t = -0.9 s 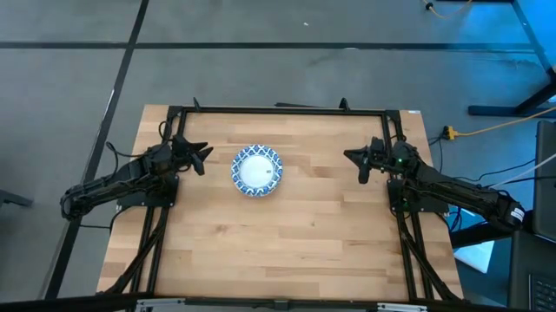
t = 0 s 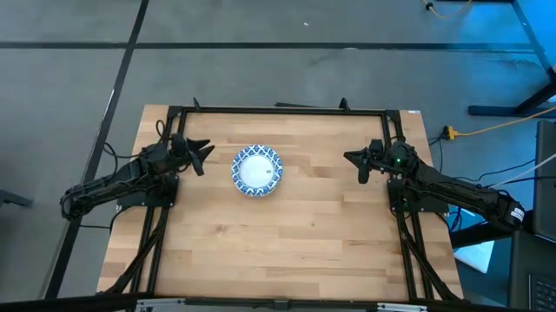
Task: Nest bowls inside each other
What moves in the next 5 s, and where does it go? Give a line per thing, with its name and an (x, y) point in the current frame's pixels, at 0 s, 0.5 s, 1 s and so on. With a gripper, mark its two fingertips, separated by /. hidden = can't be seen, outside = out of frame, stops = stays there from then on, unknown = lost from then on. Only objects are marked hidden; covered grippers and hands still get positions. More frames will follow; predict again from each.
robot's right gripper: (344, 155)/(344, 154) (344, 155)/(344, 154) (344, 155)/(344, 154) (344, 155)/(344, 154) (344, 155)/(344, 153) (350, 143)/(351, 142) stops

